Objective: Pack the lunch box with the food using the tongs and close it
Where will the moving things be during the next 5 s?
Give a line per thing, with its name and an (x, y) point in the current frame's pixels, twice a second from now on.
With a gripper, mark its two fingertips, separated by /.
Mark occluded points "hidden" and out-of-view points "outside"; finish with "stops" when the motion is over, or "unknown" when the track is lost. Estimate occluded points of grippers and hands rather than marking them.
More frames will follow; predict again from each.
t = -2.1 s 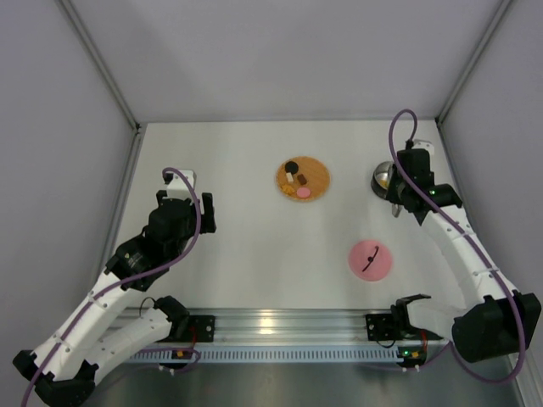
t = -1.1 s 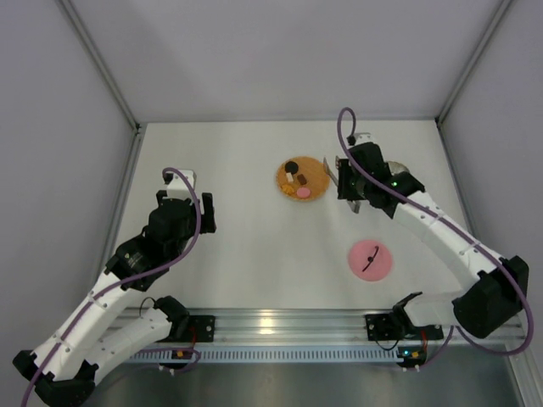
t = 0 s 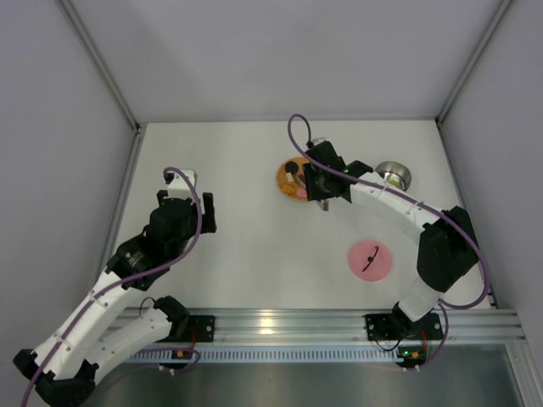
metal tongs: (313, 187) (313, 188) (333, 181) (371, 175) (390, 190) (393, 194) (379, 190) (321, 186) (306, 186) (308, 181) (310, 175)
brown chocolate piece: (302, 179) (303, 178) (324, 165) (365, 152) (386, 169) (391, 172) (391, 172) hidden (391, 172) hidden hidden
white rectangular food piece: (289, 177) (289, 177) (289, 177) (289, 177) (289, 177) (289, 177) (289, 177) (289, 177) (291, 175) (295, 167) (298, 159)
robot's right gripper: (310, 195)/(319, 193) (311, 196)/(318, 195) (317, 188)/(323, 187) (390, 182)/(396, 184) (393, 195)/(399, 197) (390, 196)/(399, 199) (379, 192)/(389, 194) (315, 195)/(324, 194) (301, 193)/(310, 192) (300, 195)/(308, 194) (303, 192)/(308, 191)

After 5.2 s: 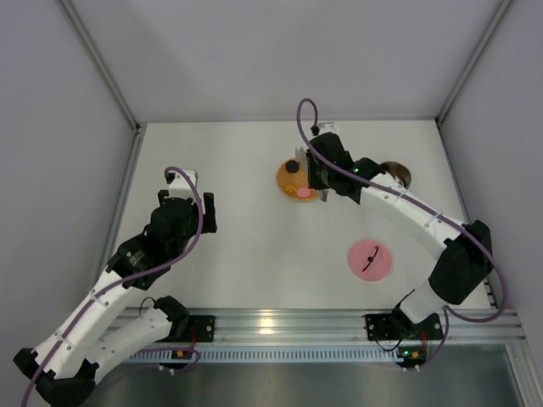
metal tongs: (311, 172) (366, 184) (391, 192) (390, 194) (374, 183) (342, 180) (311, 179) (304, 174) (304, 177) (309, 172) (327, 169)
white rectangular food piece: (300, 155) (361, 164) (388, 173) (389, 177) hidden hidden (396, 180) (396, 180) (396, 180) hidden hidden
black round cookie: (292, 167) (292, 167) (292, 167) (292, 167) (292, 167) (292, 167) (292, 167) (292, 167) (293, 166) (300, 159) (320, 154)
robot's right gripper: (311, 179)/(317, 178) (384, 188)/(389, 189) (389, 196)/(394, 197) (388, 198)/(396, 200) (379, 192)/(389, 195) (320, 185)/(330, 185) (307, 184)/(319, 183) (300, 181)/(312, 180) (299, 185)/(309, 184) (302, 183)/(309, 183) (329, 175)/(336, 176)

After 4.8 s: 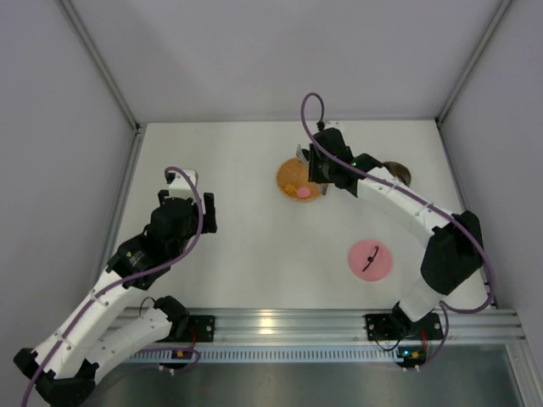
metal tongs: (312, 168) (372, 184) (389, 195) (388, 192) (365, 190) (320, 196) (306, 199) (304, 198) (305, 198) (306, 197) (309, 186)
black round cookie: (305, 154) (370, 166) (387, 178) hidden hidden (389, 183) stops
orange pastry piece: (290, 189) (290, 189) (290, 189) (290, 189) (290, 189) (290, 189) (290, 189) (290, 189) (292, 187) (295, 182) (298, 170)
robot's right gripper: (311, 173)/(319, 173) (377, 191)/(385, 193) (390, 200)/(397, 203) (385, 198)/(399, 202) (363, 188)/(377, 189) (313, 207)/(325, 205) (301, 204)/(313, 202) (300, 204)/(312, 203) (303, 203)/(313, 202) (304, 206)/(311, 205) (305, 191)/(312, 190)

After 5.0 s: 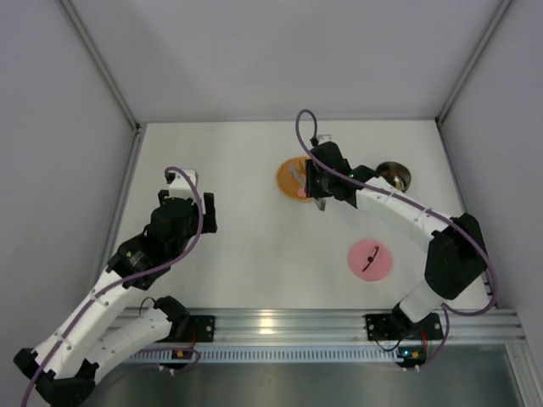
metal tongs: (310, 185) (374, 170) (396, 192) (395, 192) (378, 188) (331, 198) (321, 202) (318, 203) (316, 204) (314, 202) (316, 195)
orange pastry piece: (299, 170) (371, 152) (394, 175) (394, 179) hidden (395, 179) stops
robot's right gripper: (308, 189)/(315, 188) (372, 175)/(379, 177) (396, 195)/(403, 197) (391, 194)/(404, 199) (371, 191)/(384, 194) (323, 206)/(335, 205) (317, 207)/(329, 206) (315, 209)/(326, 207) (312, 209)/(324, 208) (310, 208)/(320, 207) (311, 201)/(318, 200)

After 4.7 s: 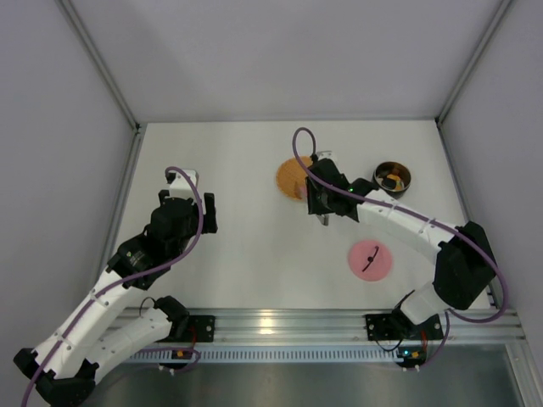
metal tongs: (313, 201) (318, 189) (375, 181) (389, 188) (388, 192) (386, 185) (326, 184) (250, 201) (234, 218) (230, 223) (230, 223)
pink round cookie: (304, 190) (310, 177) (372, 166) (387, 174) hidden hidden hidden (386, 181) (386, 181) (386, 181) hidden
robot's right gripper: (311, 206)/(319, 205) (315, 194)/(323, 194) (378, 181)/(386, 183) (390, 190)/(399, 192) (384, 195)/(396, 199) (386, 190)/(397, 193) (320, 190)/(331, 189) (248, 209)/(258, 206) (230, 221)/(249, 214) (247, 204)/(269, 197) (316, 188)/(344, 184)

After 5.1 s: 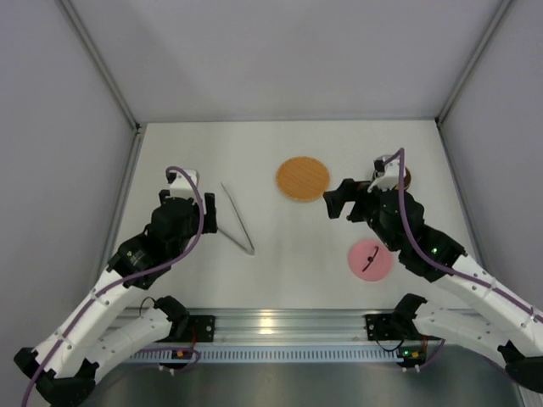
pink round lid: (370, 259) (370, 259) (370, 259) (370, 259) (370, 259) (370, 259) (374, 248) (386, 214) (390, 174) (382, 177) (359, 189)
robot's left gripper: (187, 208)/(214, 210) (225, 218)/(246, 224) (313, 242)/(331, 256) (360, 246)/(377, 260) (369, 246)/(384, 258) (369, 252)/(377, 258) (372, 251)/(373, 252) (385, 201)/(385, 201) (386, 169)/(386, 169) (390, 160)/(391, 161) (391, 156)/(393, 157)
robot's right gripper: (326, 193)/(356, 191) (359, 203)/(392, 207) (387, 200)/(420, 210) (396, 203)/(430, 213) (401, 208)/(435, 218) (409, 211)/(443, 222) (417, 208)/(450, 221) (428, 205)/(460, 219) stops

